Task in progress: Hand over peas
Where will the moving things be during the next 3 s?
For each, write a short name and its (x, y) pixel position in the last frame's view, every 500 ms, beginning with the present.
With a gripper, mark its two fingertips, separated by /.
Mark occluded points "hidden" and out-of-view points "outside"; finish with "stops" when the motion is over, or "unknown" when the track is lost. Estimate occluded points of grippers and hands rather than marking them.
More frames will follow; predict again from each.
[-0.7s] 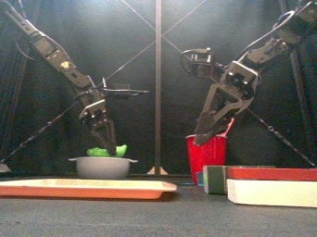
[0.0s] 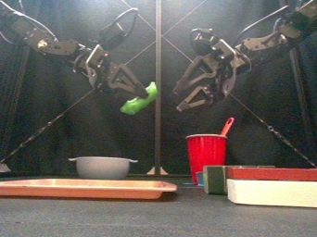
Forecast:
green toy pea pod: (140, 101) (144, 98) (149, 104) (151, 108) (151, 109) stops
left gripper: (147, 96)/(141, 98) (151, 93)/(146, 94) (157, 98)/(152, 99) (159, 100)/(153, 101) (159, 100)/(152, 102) (159, 100)/(151, 103) (159, 99)/(150, 104)
right gripper: (174, 93)/(178, 109) (168, 83)/(173, 101) (162, 84)/(168, 103) (157, 89)/(163, 107) (156, 91)/(162, 106) (158, 93)/(162, 103) (158, 94)/(162, 101)

